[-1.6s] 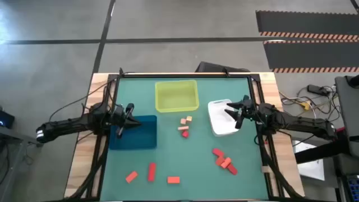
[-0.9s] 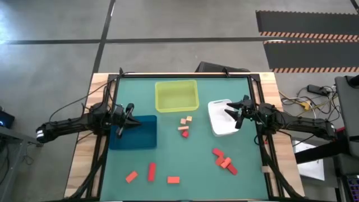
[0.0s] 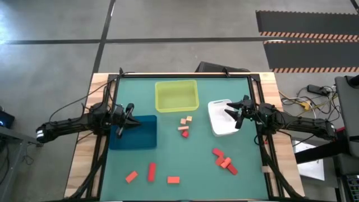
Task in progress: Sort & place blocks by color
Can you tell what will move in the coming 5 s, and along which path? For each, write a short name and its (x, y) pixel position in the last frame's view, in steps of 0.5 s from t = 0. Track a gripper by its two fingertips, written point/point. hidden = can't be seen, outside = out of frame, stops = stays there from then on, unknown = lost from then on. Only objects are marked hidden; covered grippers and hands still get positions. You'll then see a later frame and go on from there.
robot's left gripper: (143, 125)/(143, 125) (143, 125)/(143, 125) (143, 125)/(143, 125) (128, 115)/(128, 115) (108, 113)/(108, 113) (109, 100)/(109, 100) (123, 84)/(123, 84) (129, 83)/(129, 83) (130, 83)/(130, 83) (147, 92)/(147, 92) (146, 91)/(146, 91)
robot's right gripper: (223, 111)/(225, 106) (223, 111)/(225, 106) (224, 106)/(226, 102) (230, 96)/(230, 93) (231, 95)/(231, 92) (232, 85)/(232, 83) (218, 83)/(221, 79) (204, 90)/(207, 84) (188, 100)/(190, 94) (182, 116)/(184, 110) (184, 130)/(184, 124)

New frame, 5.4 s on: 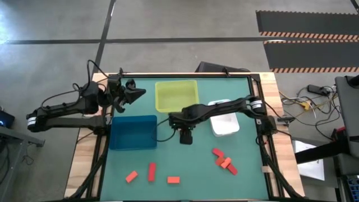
robot's left gripper: (146, 91)/(146, 91) (146, 91)/(146, 91) (146, 92)/(146, 92) (146, 92)/(146, 92) (147, 92)/(147, 92) (149, 92)/(149, 92) (150, 92)/(150, 92) (150, 89)/(150, 89) (151, 86)/(151, 86) stops
robot's right gripper: (183, 132)/(183, 127) (181, 131)/(182, 127) (181, 131)/(181, 126) (182, 132)/(182, 128) (183, 130)/(183, 129) (186, 125)/(187, 124) (202, 113)/(203, 112) (216, 111)/(218, 110) (218, 114)/(219, 113) (216, 115)/(217, 115) (215, 116)/(217, 115)

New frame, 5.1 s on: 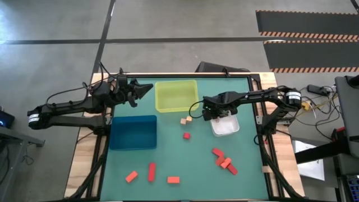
robot's left gripper: (153, 86)/(153, 86) (154, 87)/(154, 87) (155, 86)/(155, 86) (164, 83)/(164, 83) (171, 122)/(171, 122) (159, 174)/(159, 174) (151, 175)/(151, 175) (149, 173)/(151, 173) (146, 171)/(155, 172) (148, 171)/(156, 172) (150, 172)/(155, 172)
robot's right gripper: (214, 116)/(218, 115) (213, 113)/(217, 112) (209, 105)/(211, 103) (210, 97)/(210, 96) (216, 100)/(216, 99) (215, 100)/(215, 99) stops

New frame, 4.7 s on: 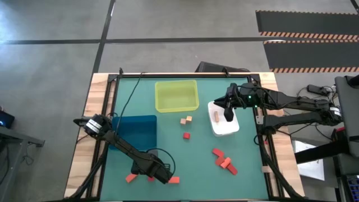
long red block: (151, 172) (152, 172) (147, 178) (144, 182) hidden hidden (132, 130) (133, 130) (135, 129) stops
robot's left gripper: (148, 171)/(157, 172) (150, 172)/(154, 172) (150, 179)/(154, 182) (134, 165)/(136, 169) (138, 132)/(137, 137) (133, 127)/(132, 131) (132, 126)/(132, 130) (136, 127)/(135, 131) (135, 128)/(135, 132) (136, 125)/(136, 132) (140, 123)/(140, 130)
robot's right gripper: (213, 103)/(214, 102) (213, 103)/(214, 102) (213, 102)/(214, 101) (214, 100)/(214, 99) (214, 96)/(214, 96) (214, 92)/(214, 91) stops

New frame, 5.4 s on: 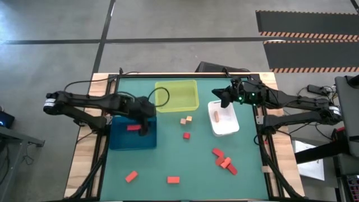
robot's left gripper: (153, 116)/(154, 123) (159, 98)/(162, 105) (153, 93)/(156, 101) (153, 92)/(156, 99) (152, 91)/(156, 98) stops
robot's right gripper: (211, 91)/(212, 91) (204, 94)/(205, 93) (202, 106)/(203, 105) (197, 116)/(197, 114) (191, 122)/(192, 117) (189, 123)/(190, 117) (188, 123)/(189, 118) (188, 120)/(188, 120) (192, 121)/(192, 120) (200, 118)/(200, 118) (216, 110)/(216, 110)

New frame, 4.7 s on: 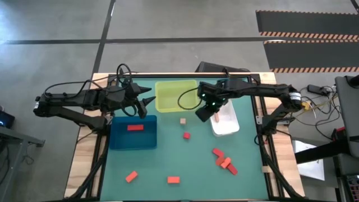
robot's right gripper: (206, 115)/(206, 115) (222, 108)/(222, 108) (224, 108)/(224, 108) (221, 110)/(221, 110) (224, 110)/(224, 110) (221, 109)/(222, 109) (219, 110)/(222, 109) (210, 111)/(212, 110) (200, 120)/(203, 119) (212, 149)/(213, 145) (226, 160)/(224, 155)

